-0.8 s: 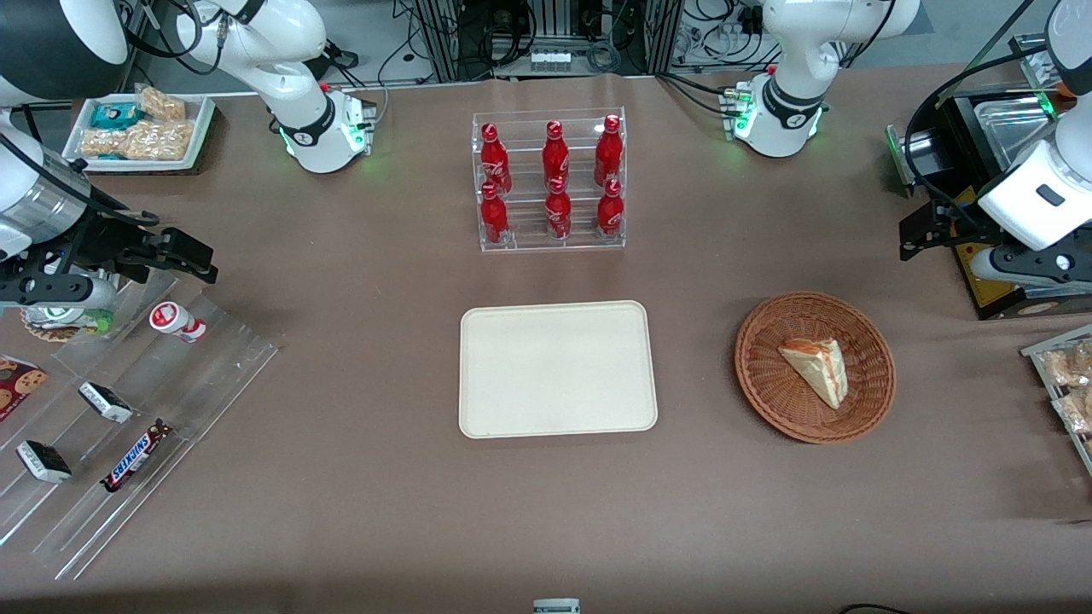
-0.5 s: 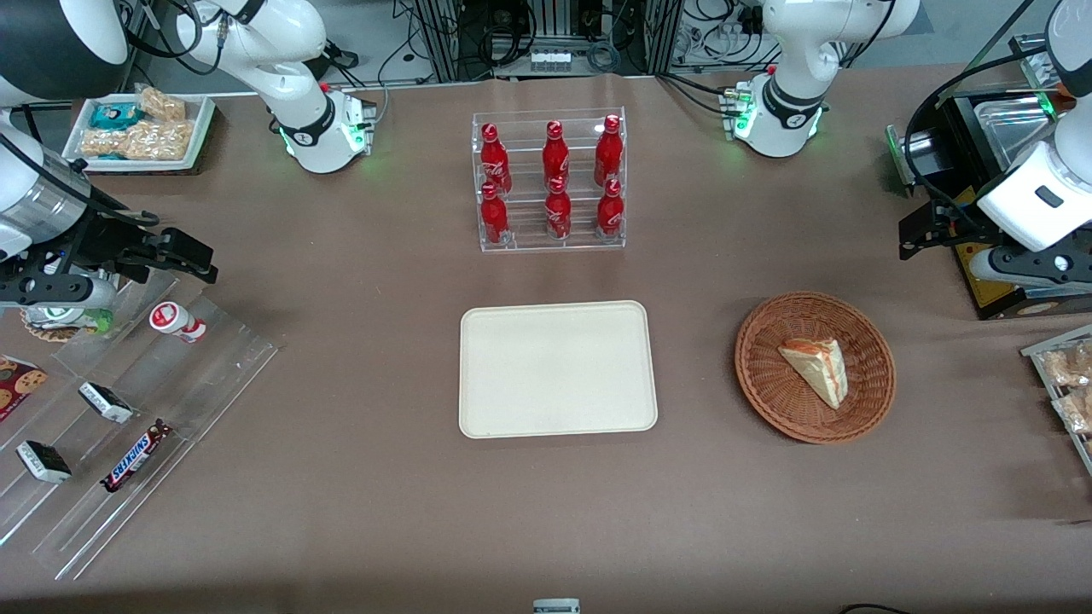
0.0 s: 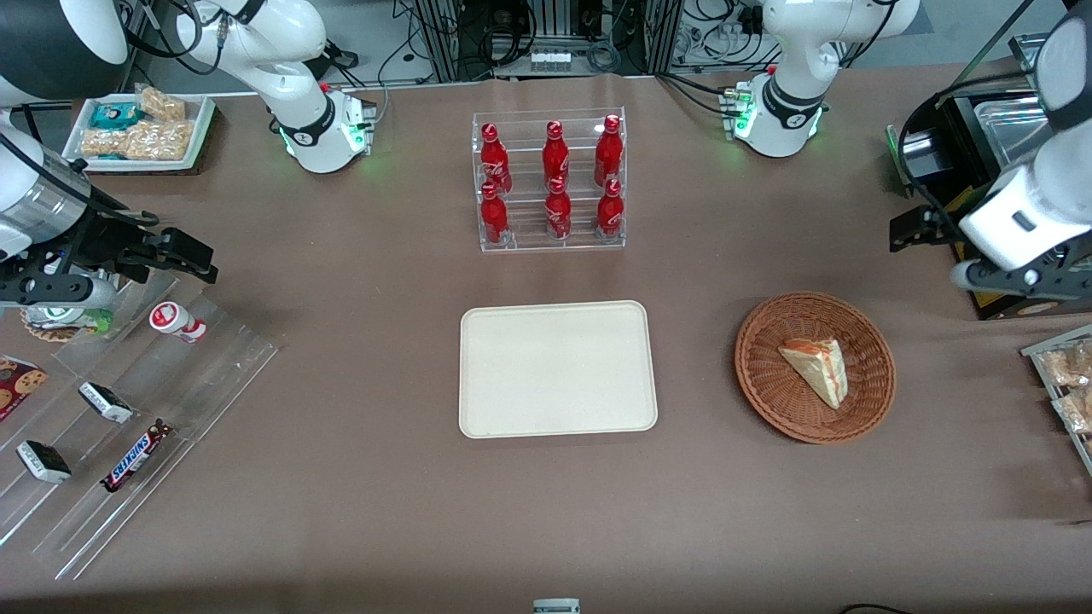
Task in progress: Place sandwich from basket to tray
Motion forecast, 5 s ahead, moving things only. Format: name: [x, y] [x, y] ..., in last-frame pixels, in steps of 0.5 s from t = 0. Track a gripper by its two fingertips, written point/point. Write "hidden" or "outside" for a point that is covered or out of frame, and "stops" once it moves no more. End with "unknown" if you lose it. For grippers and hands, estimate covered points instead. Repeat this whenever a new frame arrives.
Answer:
triangular sandwich: [817, 368] [817, 368] [817, 368] [817, 368] [817, 368] [733, 370] [648, 371] [562, 372] stops
right gripper: [973, 290]/[1027, 295] [900, 338]/[955, 341] [886, 353]/[930, 346] [872, 367]/[906, 350] [858, 382]/[881, 355] [758, 378]/[780, 360] [655, 374]/[678, 365] [553, 370]/[575, 370] [544, 373]/[578, 370] [574, 357]/[623, 348] [708, 370]/[757, 351]

